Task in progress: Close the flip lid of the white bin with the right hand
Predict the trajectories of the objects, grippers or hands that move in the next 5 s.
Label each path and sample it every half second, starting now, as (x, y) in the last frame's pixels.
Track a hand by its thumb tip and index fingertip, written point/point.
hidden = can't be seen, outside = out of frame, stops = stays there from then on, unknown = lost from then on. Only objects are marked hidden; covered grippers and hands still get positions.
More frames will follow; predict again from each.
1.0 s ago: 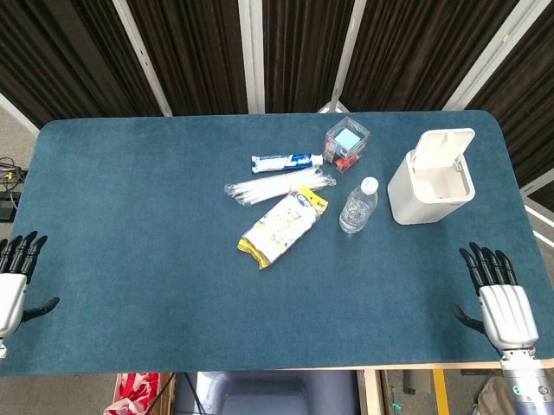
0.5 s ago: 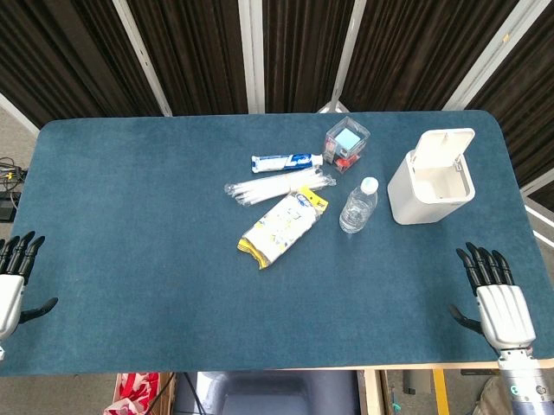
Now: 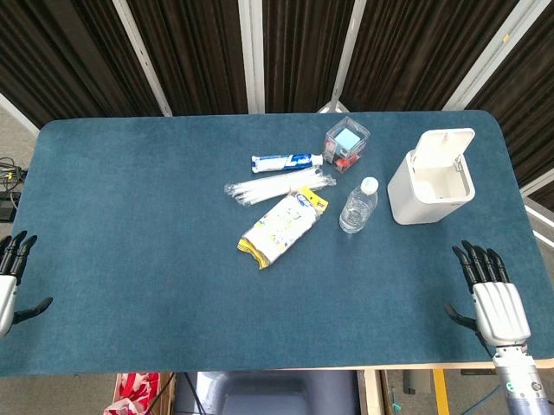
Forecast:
white bin flip lid: (442, 148) (442, 148) (442, 148) (442, 148) (442, 150) (441, 155) (440, 163) (440, 173) stops
left robot hand: (52, 298)/(36, 236) (46, 296)/(27, 234) (36, 295)/(12, 233) (33, 296)/(7, 233) (37, 297)/(13, 234) (41, 297)/(19, 234) (43, 298)/(22, 235) stops
right robot hand: (445, 304)/(454, 247) (443, 258)/(454, 201) (426, 176)/(428, 131) (424, 145)/(430, 108) (439, 151)/(435, 132) (441, 156)/(435, 144) (454, 173)/(447, 163) (457, 193)/(450, 183) (455, 201)/(449, 191) (450, 202)/(444, 193) (454, 187)/(448, 170)

